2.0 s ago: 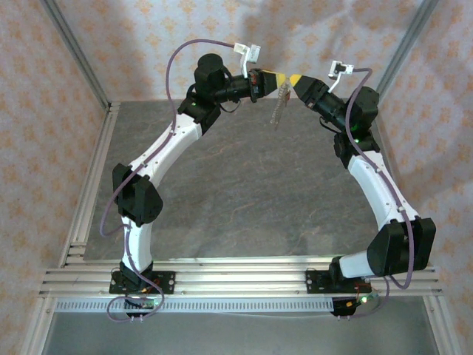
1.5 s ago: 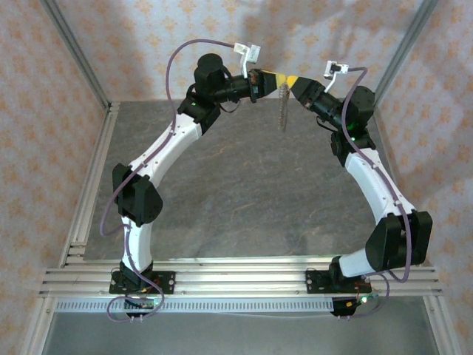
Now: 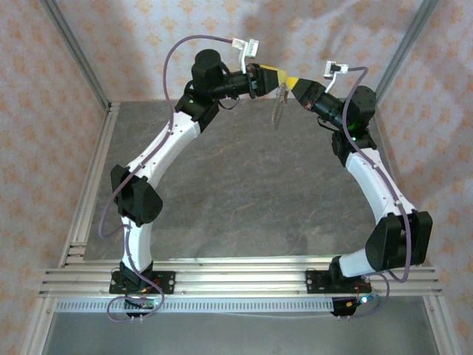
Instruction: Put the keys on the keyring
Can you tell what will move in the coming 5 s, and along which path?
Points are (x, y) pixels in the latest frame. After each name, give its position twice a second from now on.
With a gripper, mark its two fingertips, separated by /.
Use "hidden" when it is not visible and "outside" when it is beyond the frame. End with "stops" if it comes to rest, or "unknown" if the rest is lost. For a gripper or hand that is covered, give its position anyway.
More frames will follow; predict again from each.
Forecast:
robot's left gripper: (280, 70)/(284, 73) (277, 67)/(281, 69) (281, 73)/(285, 74) (286, 76)/(287, 77) (286, 77)/(287, 77) (287, 79)/(287, 79) stops
robot's right gripper: (288, 80)/(288, 80) (288, 81)/(288, 81) (288, 81)/(288, 81) (288, 81)/(288, 81) (288, 81)/(288, 81) (289, 82)/(289, 82) (293, 79)/(296, 81) (305, 78)/(309, 80) (299, 104)/(304, 107) (290, 104)/(297, 104) (287, 102)/(293, 101)

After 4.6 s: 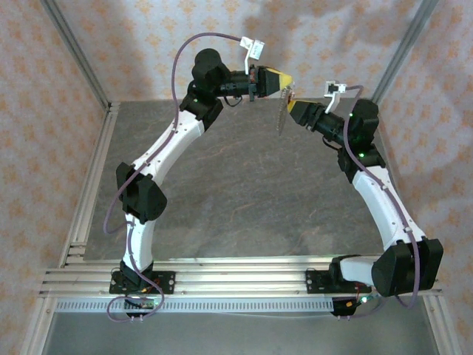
robot's right gripper: (288, 103)/(295, 103) (286, 103)/(293, 102) (289, 110)/(296, 109) (285, 108)/(292, 107) (285, 103)/(291, 102) (288, 106)/(291, 105) (289, 106)/(293, 105) (291, 105)/(291, 105) (298, 102)/(298, 102) (302, 99)/(302, 99) (298, 93)/(298, 93)

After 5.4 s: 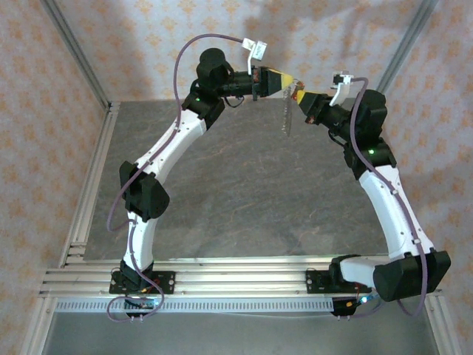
metal keyring holder plate: (287, 111) (285, 112) (282, 117) (289, 133) (268, 134) (251, 130) (243, 145) (244, 155) stops
key with red tag: (297, 91) (297, 93) (297, 95) (290, 114) (279, 119) (263, 130) (253, 163) (251, 177) stops
robot's left gripper: (291, 78)/(291, 78) (291, 79)/(291, 79) (289, 82)/(290, 83) (278, 84)/(282, 85) (258, 77)/(263, 78) (253, 77)/(258, 78) (253, 79)/(258, 79) (253, 80)/(259, 80) (247, 92)/(258, 94) (162, 115)/(189, 115) (134, 175)/(159, 170)
robot's right gripper: (300, 93)/(300, 93) (305, 95)/(305, 95) (300, 97)/(300, 97) (294, 117)/(294, 117) (279, 121)/(279, 121) (265, 120)/(265, 120) (254, 164)/(254, 164) (251, 179)/(251, 179) (261, 162)/(279, 169) (322, 134)/(347, 148) (333, 161)/(358, 172)

